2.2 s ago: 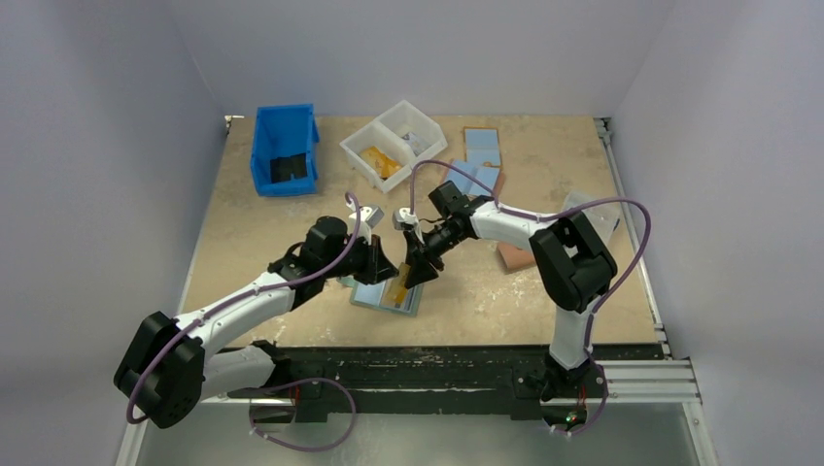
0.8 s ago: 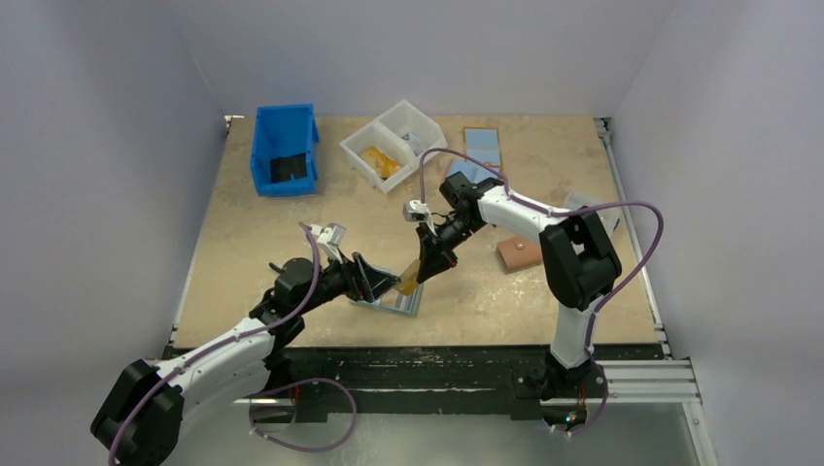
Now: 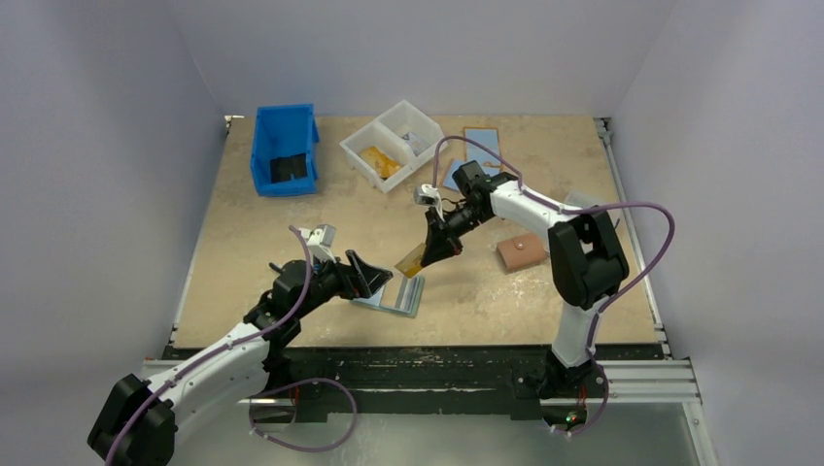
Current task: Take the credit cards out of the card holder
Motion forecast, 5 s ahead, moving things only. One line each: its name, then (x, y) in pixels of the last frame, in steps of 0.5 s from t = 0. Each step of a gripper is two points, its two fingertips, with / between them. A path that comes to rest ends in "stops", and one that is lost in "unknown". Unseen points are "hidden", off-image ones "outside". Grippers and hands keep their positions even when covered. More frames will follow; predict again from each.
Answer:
gold credit card: (413, 260) (410, 233) (407, 206) (402, 179) (388, 148) (381, 160) stops
robot's left gripper: (368, 271)/(390, 272) (365, 270)/(389, 270) (362, 271)/(387, 270) (350, 267)/(377, 266) (332, 260)/(364, 258) (323, 259)/(356, 256) (326, 260)/(358, 258) (340, 265)/(368, 265) (354, 269)/(378, 267) stops
robot's right gripper: (421, 263)/(421, 263) (422, 259)/(422, 258) (424, 245)/(424, 245) (408, 180)/(408, 180) (387, 151)/(388, 150) (370, 159)/(378, 160) (392, 156)/(404, 156) (410, 185)/(421, 166) (453, 248)/(457, 223) stops

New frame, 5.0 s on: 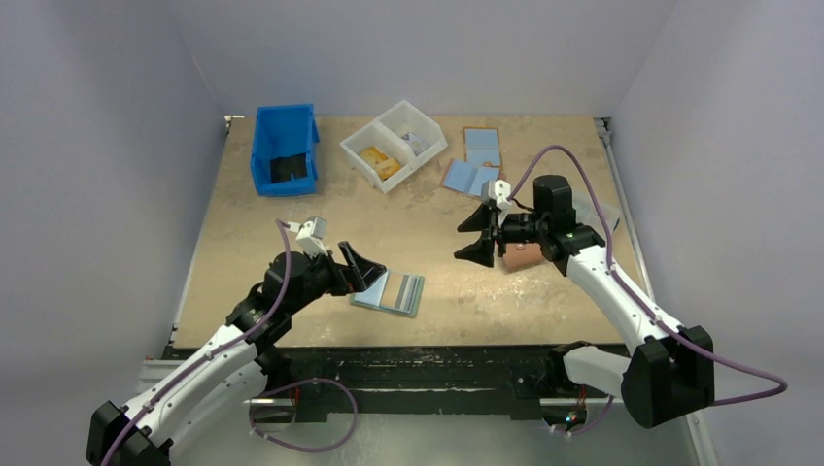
robot's left gripper: (358, 269)/(384, 267) (356, 270)/(383, 268) (354, 270)/(381, 269) (351, 274)/(380, 272) (354, 281)/(382, 278) (363, 283)/(387, 282) (371, 287)/(401, 291) (368, 291)/(400, 296) (374, 288)/(406, 294) stops
robot's right gripper: (454, 254)/(457, 229) (453, 257)/(456, 232) (439, 276)/(435, 249) (424, 287)/(414, 260) (402, 281)/(400, 273) (404, 280)/(404, 278) (411, 259)/(412, 258) (412, 266)/(413, 265) (411, 274)/(411, 273) (408, 277)/(409, 276) (405, 280)/(406, 279)

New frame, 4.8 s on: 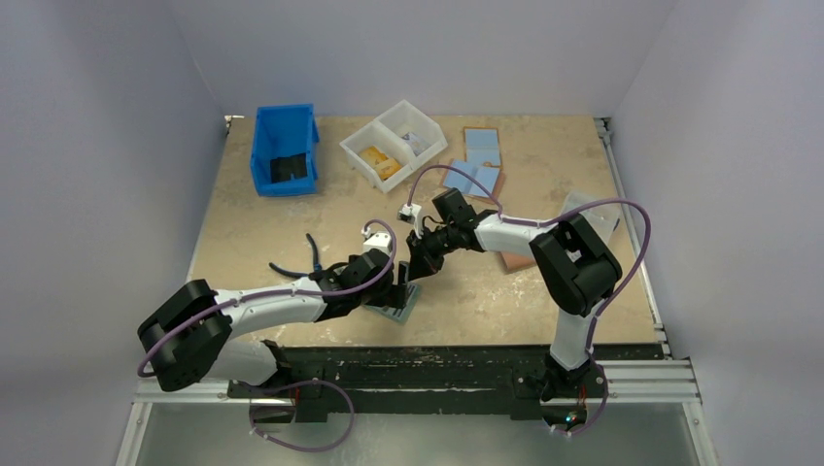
green card holder: (385, 295) (385, 295) (385, 296) (385, 296) (384, 296) (377, 295) (369, 294) (362, 293) (360, 291) (357, 287) (383, 283)
robot's left gripper: (375, 288)/(407, 294) (371, 288)/(403, 294) (370, 287)/(402, 293) (369, 289)/(401, 294) (369, 288)/(399, 293) (368, 288)/(388, 292) (358, 283)/(379, 286) (352, 281)/(365, 282) (346, 277)/(354, 277) (346, 274)/(348, 274) (373, 269)/(374, 269)

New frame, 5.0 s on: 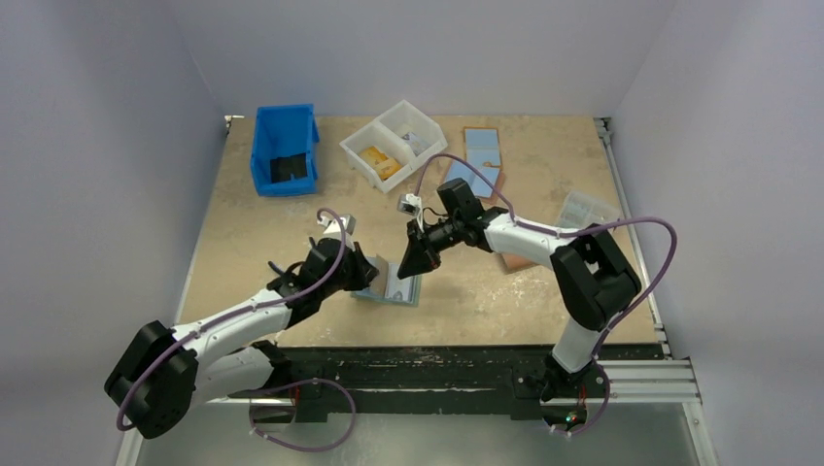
green card holder: (385, 283) (393, 278) (390, 272) (391, 266) (393, 262) (395, 263) (398, 266) stops
gold credit card: (379, 277) (385, 274) (387, 269) (390, 265) (392, 261) (393, 263) (393, 266) stops
robot's left gripper: (375, 270)/(376, 270) (380, 270)/(381, 270) (378, 265)/(379, 265) (381, 261)/(381, 261) (382, 258)/(383, 258) (376, 262)/(380, 260) (376, 262)/(377, 262) (361, 276)/(374, 272) (363, 293)/(379, 290) (376, 287)/(383, 287) (381, 284)/(382, 284)

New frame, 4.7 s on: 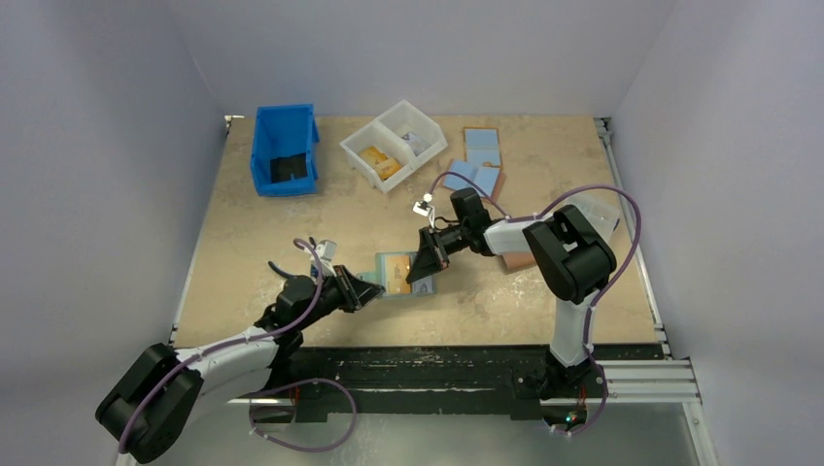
green card holder: (404, 273) (399, 270) (396, 276) (395, 278) (392, 278) stops
gold credit card: (398, 273) (396, 270) (397, 276) (397, 277) (402, 274) (410, 265) (414, 241) (420, 213) (422, 182) (423, 156) (416, 149)
robot's left gripper: (381, 287)/(382, 287) (375, 280)/(376, 280) (370, 287)/(371, 286) (368, 288)/(369, 288) (364, 288)/(365, 288) (356, 295)/(361, 293) (338, 290)/(356, 281) (331, 260)/(359, 246) (307, 218)/(346, 215) (295, 236)/(335, 240) (290, 228)/(330, 231)
robot's right gripper: (406, 280)/(406, 280) (405, 276)/(405, 276) (406, 281)/(406, 281) (405, 282)/(406, 281) (409, 280)/(409, 280) (418, 269)/(418, 269) (425, 247)/(425, 246) (431, 216)/(431, 216) (435, 186)/(435, 186) (435, 161)/(435, 161) (426, 150)/(426, 150)

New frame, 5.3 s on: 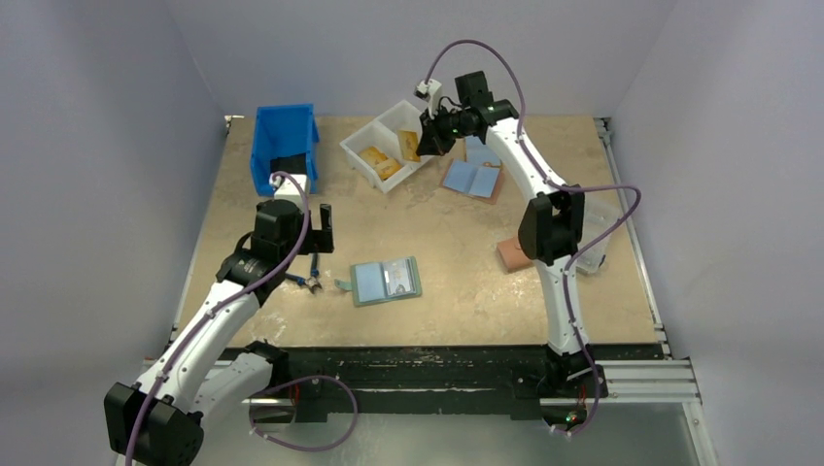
gold credit card: (409, 145) (390, 155) (382, 160) stops
robot's left gripper: (289, 229)/(330, 231) (288, 229)/(329, 230) (289, 229)/(329, 231) (288, 229)/(329, 231) (286, 227)/(327, 228) (300, 228)/(339, 231) (333, 235)/(361, 235) (326, 210)/(355, 211) stops
robot's right gripper: (418, 152)/(418, 152) (394, 159)/(394, 159) (389, 161)/(389, 161) (391, 165)/(399, 160) (397, 162)/(405, 154) (478, 189)/(500, 161) (521, 187)/(555, 170) (538, 177)/(578, 158) (544, 174)/(584, 159) stops

